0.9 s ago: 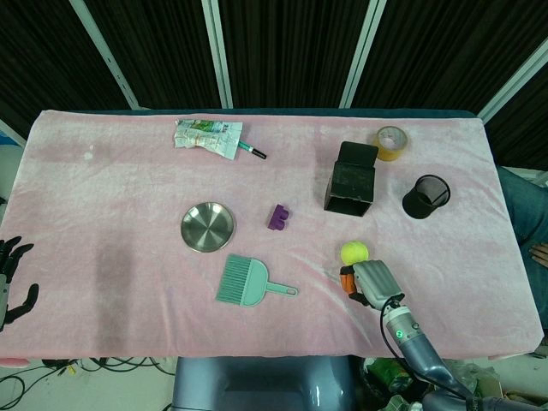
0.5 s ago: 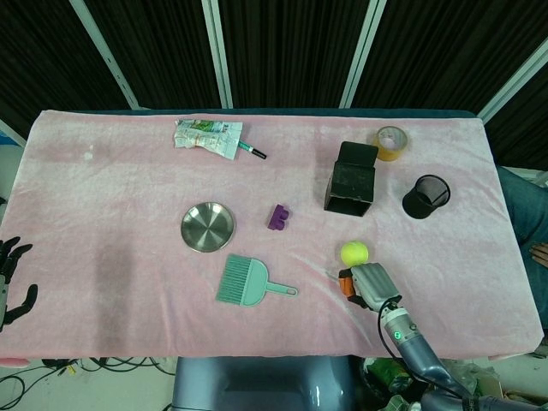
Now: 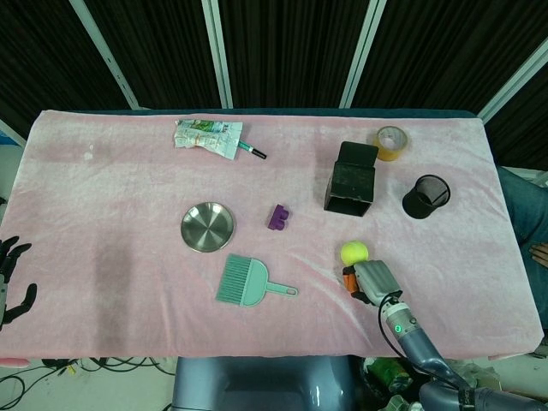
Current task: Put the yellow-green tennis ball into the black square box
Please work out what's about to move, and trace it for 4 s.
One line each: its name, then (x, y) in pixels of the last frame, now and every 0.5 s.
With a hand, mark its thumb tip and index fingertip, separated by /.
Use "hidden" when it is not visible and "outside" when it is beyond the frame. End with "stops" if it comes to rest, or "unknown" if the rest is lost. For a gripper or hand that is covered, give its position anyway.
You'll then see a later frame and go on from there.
yellow-green tennis ball: (355, 254) (355, 247) (355, 232) (353, 220) (350, 207) (349, 199) hidden hidden (351, 194)
right robot hand: (350, 277)/(348, 285) (346, 267)/(343, 277) (340, 251)/(337, 259) (332, 236)/(330, 244) (328, 224)/(326, 232) (327, 218)/(325, 225) (333, 214)/(331, 220) (330, 234)/(325, 234) (326, 249)/(319, 246)

